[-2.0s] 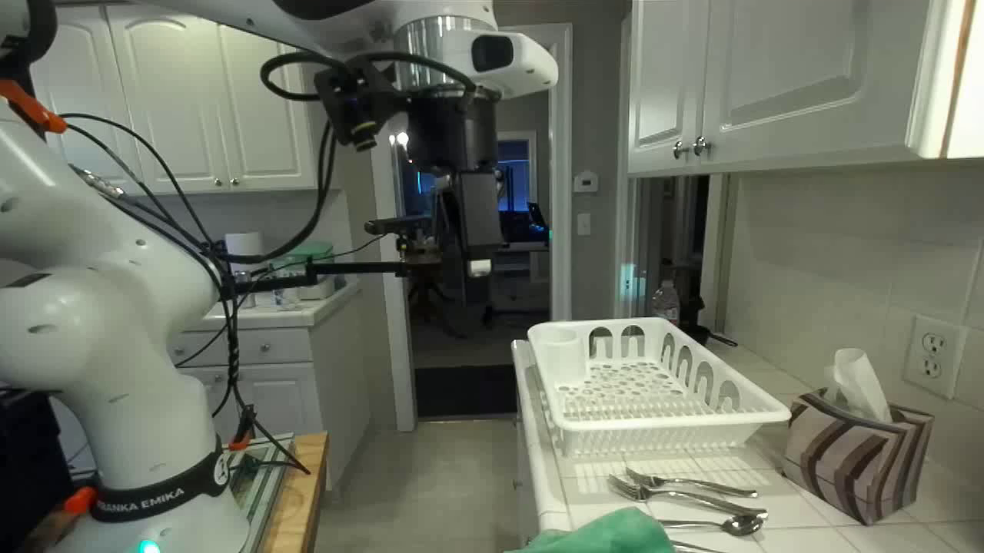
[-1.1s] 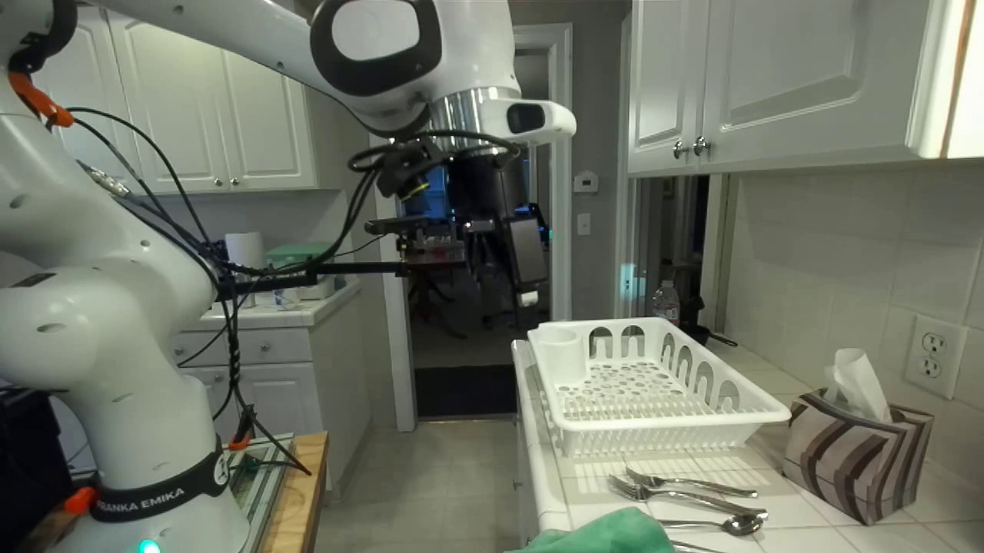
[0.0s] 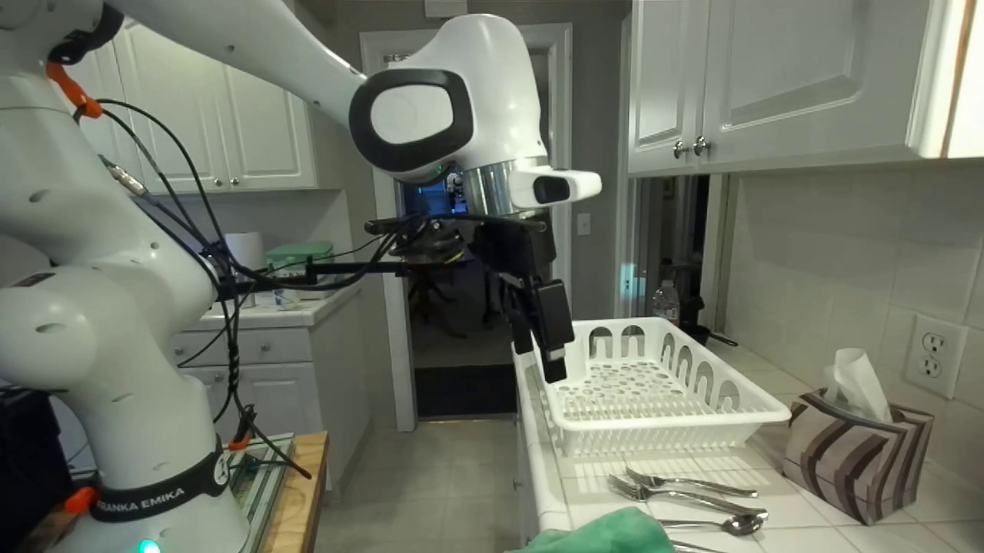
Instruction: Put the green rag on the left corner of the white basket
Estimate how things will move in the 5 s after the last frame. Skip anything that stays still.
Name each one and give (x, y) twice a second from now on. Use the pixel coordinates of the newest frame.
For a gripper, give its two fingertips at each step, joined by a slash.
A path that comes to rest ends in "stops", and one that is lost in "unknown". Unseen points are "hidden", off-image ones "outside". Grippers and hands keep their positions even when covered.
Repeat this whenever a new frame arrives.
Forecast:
green rag: (606, 542) (606, 542) (606, 542) (606, 542) (606, 542) (606, 542) (606, 543) (606, 545) (606, 547) (613, 541) (617, 519)
gripper: (557, 379)/(528, 354) (568, 423)/(544, 387) (608, 457)/(574, 417) (619, 481)/(583, 435) (616, 493)/(585, 444) (621, 511)/(590, 462) (643, 539)/(609, 486) outside/(620, 512) (637, 547)/(629, 534) (641, 534)/(638, 529) (655, 503)/(652, 499)

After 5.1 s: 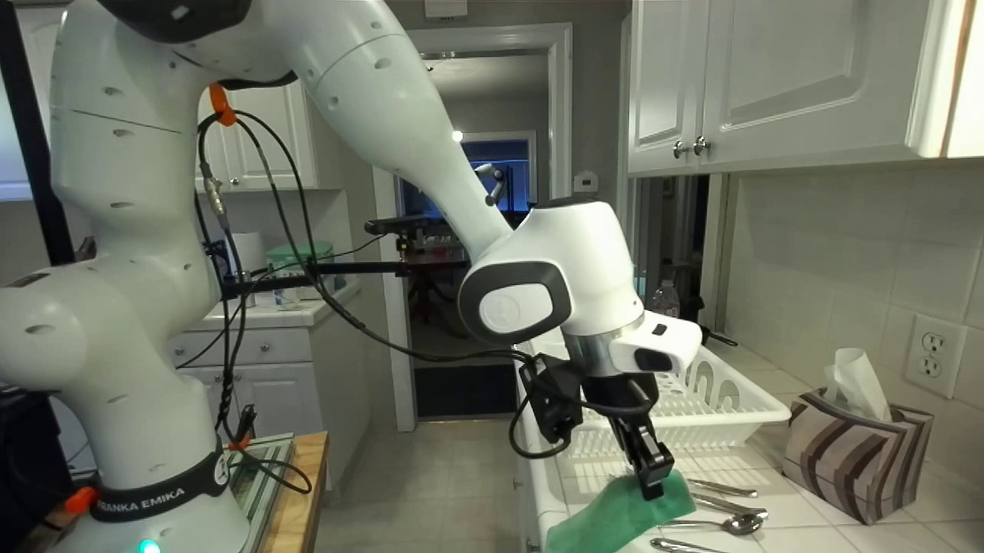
green rag: (618, 516) (621, 464) (619, 417) (618, 393) (619, 379) (624, 350) (627, 324) (617, 326) (610, 325) (601, 322) (601, 320)
gripper: (654, 496)/(651, 492) (642, 440)/(639, 437) (633, 383)/(630, 380) (628, 342)/(624, 341) (628, 342)/(624, 341) (630, 339)/(626, 338) (645, 286)/(641, 287) (629, 291)/(625, 291) (617, 288)/(613, 289) (604, 286)/(601, 287) (601, 286)/(598, 287)

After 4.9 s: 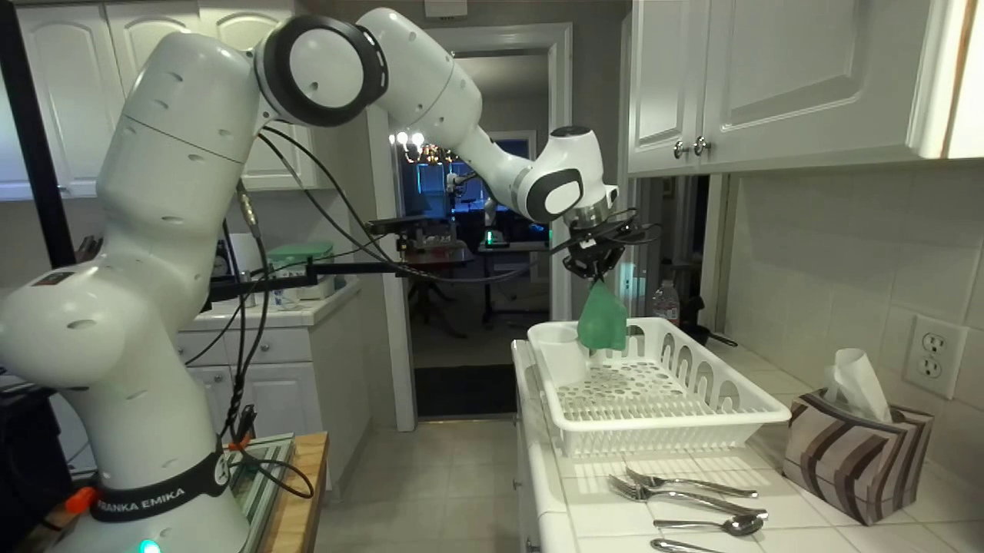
green rag: (601, 320) (600, 321) (598, 323) (596, 326) (594, 332) (592, 343) stops
gripper: (602, 286)/(599, 287) (597, 289)/(594, 290) (592, 293)/(590, 294) (586, 290)/(583, 292) (589, 291)/(579, 297) (597, 286)/(573, 301) (594, 293)/(567, 308) (588, 295)/(559, 308) (590, 298)/(561, 309) (587, 307)/(566, 315) (578, 314)/(573, 316)

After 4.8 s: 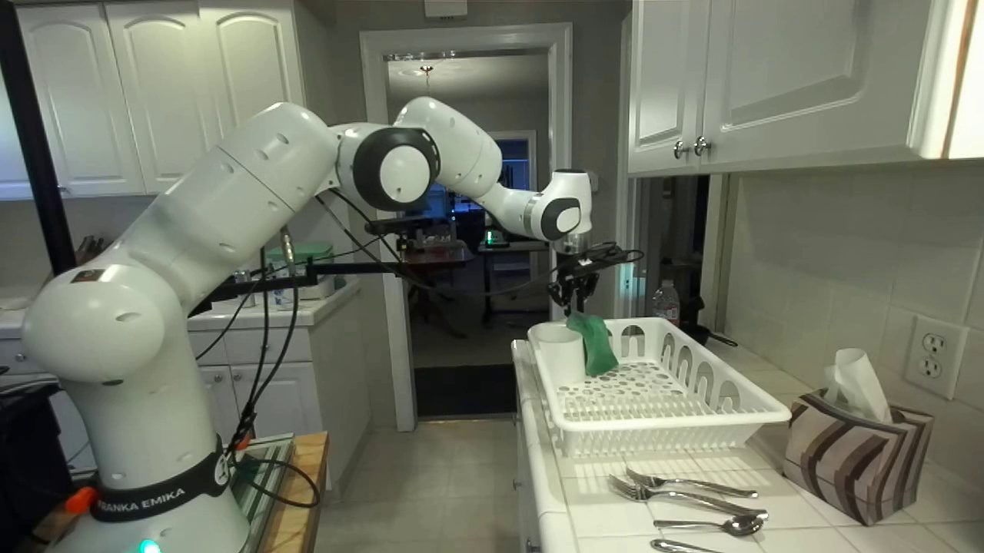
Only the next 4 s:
gripper: (582, 312)/(570, 316) (577, 310)/(576, 311) (576, 292)/(575, 293) (577, 289)/(569, 292) (591, 274)/(566, 282) (604, 268)/(567, 272) (602, 276)/(566, 274) (599, 269)/(569, 264) (605, 276)/(579, 270)

